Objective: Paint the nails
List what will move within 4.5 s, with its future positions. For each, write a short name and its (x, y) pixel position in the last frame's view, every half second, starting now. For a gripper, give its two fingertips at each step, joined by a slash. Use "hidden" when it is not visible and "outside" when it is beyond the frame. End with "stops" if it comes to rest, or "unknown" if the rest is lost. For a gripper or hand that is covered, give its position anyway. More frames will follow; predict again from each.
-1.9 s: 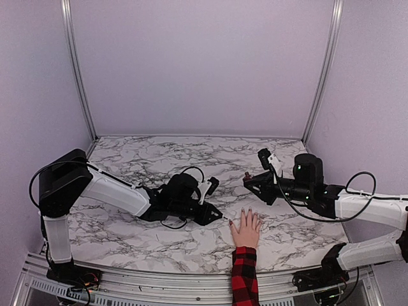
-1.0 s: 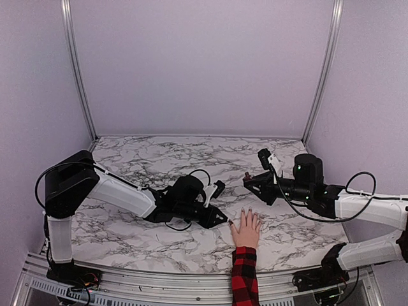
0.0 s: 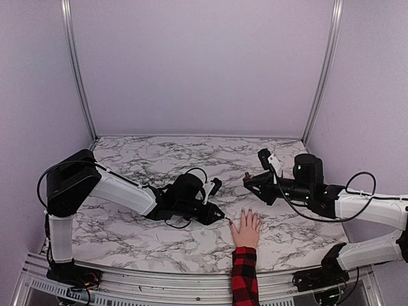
nail polish brush with white cap: (224, 216) (224, 215) (227, 219) (226, 220) (226, 219) (226, 218) (226, 217) (225, 216) (222, 213) (210, 201)
robot's left gripper: (220, 214)/(222, 215) (218, 210)/(221, 211) (223, 217)/(226, 218) (222, 219)/(225, 220) (222, 217)/(225, 219) (222, 218)/(225, 220) (220, 218)/(223, 219) (221, 214)/(223, 215) (220, 212)/(222, 213) (207, 199)/(209, 201)

